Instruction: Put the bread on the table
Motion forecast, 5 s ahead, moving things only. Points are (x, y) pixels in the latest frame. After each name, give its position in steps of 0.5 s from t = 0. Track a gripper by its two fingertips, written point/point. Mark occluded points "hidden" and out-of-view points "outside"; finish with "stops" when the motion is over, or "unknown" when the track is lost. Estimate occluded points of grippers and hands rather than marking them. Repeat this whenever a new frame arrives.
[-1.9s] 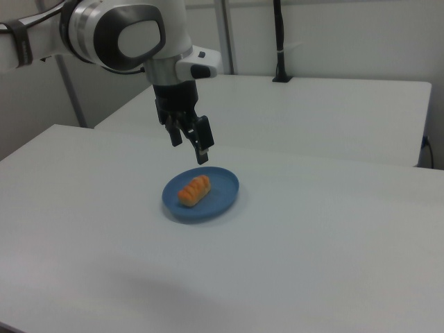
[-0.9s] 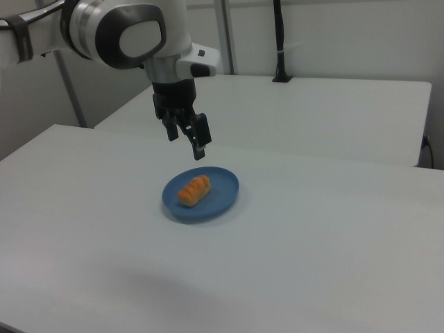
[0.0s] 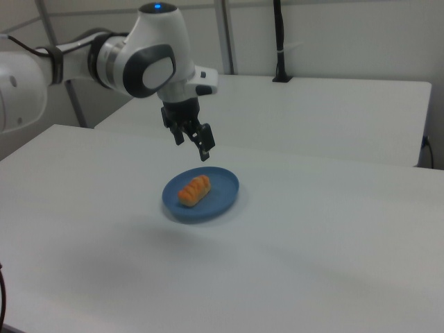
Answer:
golden bread roll: (194, 191) (194, 191) (194, 191) (195, 190) (195, 181) (197, 158) (218, 149) (246, 145) (280, 158) (312, 179) (333, 200)
gripper: (205, 160)/(182, 145) (196, 172)/(176, 158) (203, 193)/(185, 181) (203, 196)/(189, 188) (198, 191)/(194, 189) (199, 162)/(197, 161) (206, 138)/(204, 136) (242, 138)/(239, 137) (287, 160)/(284, 158) (317, 181)/(313, 179) (340, 204)/(335, 202)

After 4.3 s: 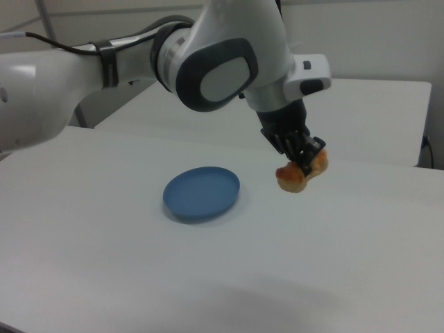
golden bread roll: (302, 170) (324, 191) (345, 212) (342, 218) (339, 225) (340, 229) (342, 230) (339, 231) (337, 232) (335, 233) (334, 234)
gripper: (307, 173)/(303, 171) (335, 198)/(331, 196) (350, 211)/(346, 209) (347, 220)/(343, 219) (342, 227)/(338, 226) (346, 233)/(325, 228) (349, 233)/(318, 225) (349, 234)/(318, 225) (348, 233)/(318, 224) (349, 188)/(320, 172) (260, 157)/(232, 138)

